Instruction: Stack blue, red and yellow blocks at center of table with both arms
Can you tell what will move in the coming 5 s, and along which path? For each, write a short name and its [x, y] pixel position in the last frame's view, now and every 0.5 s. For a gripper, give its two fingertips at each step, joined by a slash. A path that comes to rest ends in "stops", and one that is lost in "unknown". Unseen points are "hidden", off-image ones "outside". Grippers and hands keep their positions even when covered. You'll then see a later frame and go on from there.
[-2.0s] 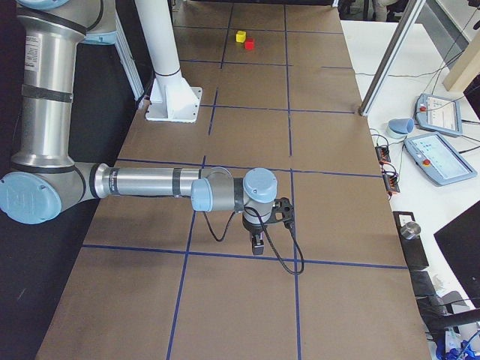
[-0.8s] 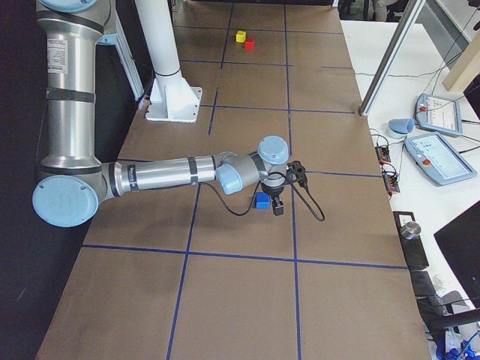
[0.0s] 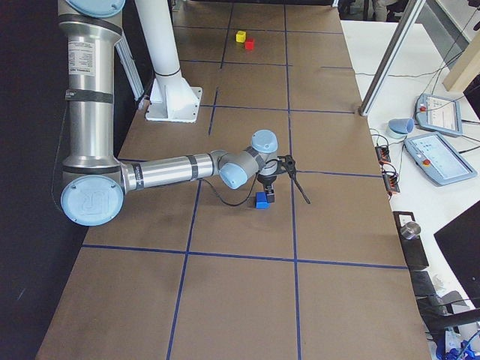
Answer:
blue block: [262, 200] [262, 200] [264, 197] [269, 186] [271, 159] [270, 121] [267, 113] [265, 108] [263, 103] stops
robot's right gripper: [266, 183]/[270, 201] [261, 190]/[265, 209] [257, 194]/[261, 210] [262, 189]/[265, 200] [274, 156]/[276, 166] [268, 119]/[268, 127] [264, 100]/[263, 107] [262, 99]/[260, 108] [264, 95]/[262, 107] [279, 91]/[279, 104] [295, 123]/[301, 138]

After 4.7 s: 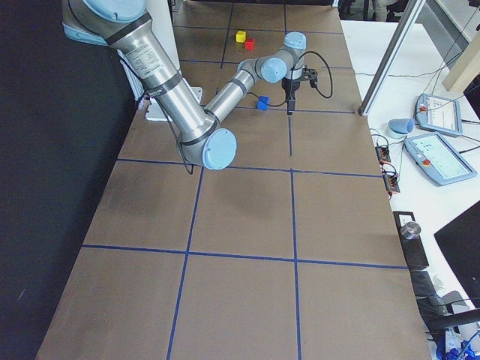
red block: [249, 44] [249, 44] [249, 44] [249, 44] [249, 44] [249, 44] [249, 44] [249, 45] [256, 50] [262, 58] [262, 73]
robot's left gripper: outside/[258, 3] outside/[264, 2] outside/[271, 1] [276, 7]/[271, 12] [266, 24]/[262, 29] [256, 33]/[253, 40] [252, 39]/[249, 46] [251, 43]/[249, 48] [254, 46]/[252, 50] [264, 57]/[263, 62] [265, 80]/[264, 85]
robot's right gripper: [288, 102]/[290, 115] [293, 145]/[301, 163] [258, 200]/[269, 222] [240, 220]/[246, 244] stops

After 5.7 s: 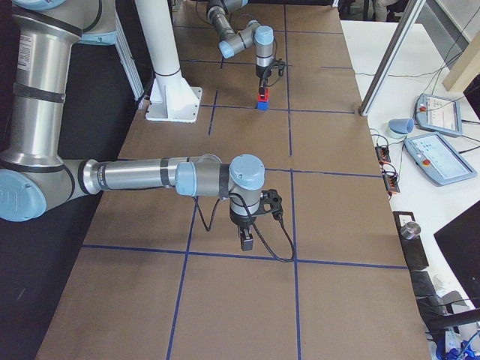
robot's left gripper: [265, 93]/[264, 99] [265, 94]/[263, 100] [265, 94]/[263, 100] [265, 91]/[263, 100] [271, 78]/[268, 87] [275, 43]/[270, 50] [258, 22]/[253, 29] [249, 20]/[246, 26] [247, 23]/[245, 29] [245, 28]/[242, 34] [242, 32]/[238, 38]

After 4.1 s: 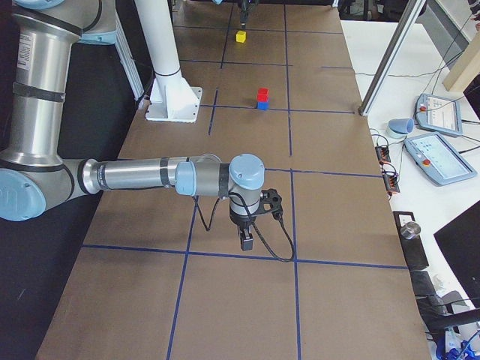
yellow block: [241, 36] [241, 36] [241, 36] [241, 37] [244, 39] [250, 48] [259, 59] [262, 69] [263, 79] [265, 86] [265, 87]
robot's left gripper: [247, 23]/[244, 29] [244, 28]/[242, 34] [241, 32]/[238, 39] [241, 37]/[238, 42] [243, 41]/[241, 44] [252, 47]/[249, 51] [259, 58]/[257, 64] [261, 77]/[260, 84] [262, 83]/[261, 89] [264, 86]/[263, 92] [264, 86]/[263, 93]

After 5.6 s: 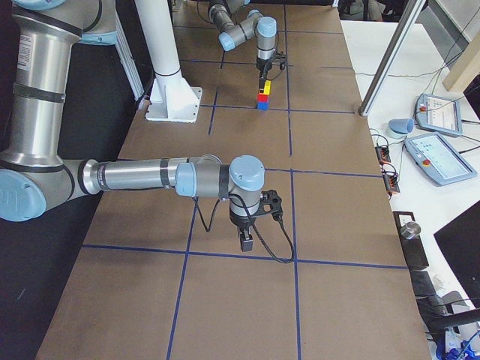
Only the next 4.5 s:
robot's left gripper: [264, 83]/[263, 93] [272, 70]/[270, 79] [279, 45]/[275, 54] [279, 11]/[275, 19] outside/[262, 1] outside stops
robot's right gripper: [239, 222]/[244, 247] [239, 222]/[244, 247] [239, 223]/[244, 248] [241, 223]/[244, 248] [244, 226]/[246, 251] stops

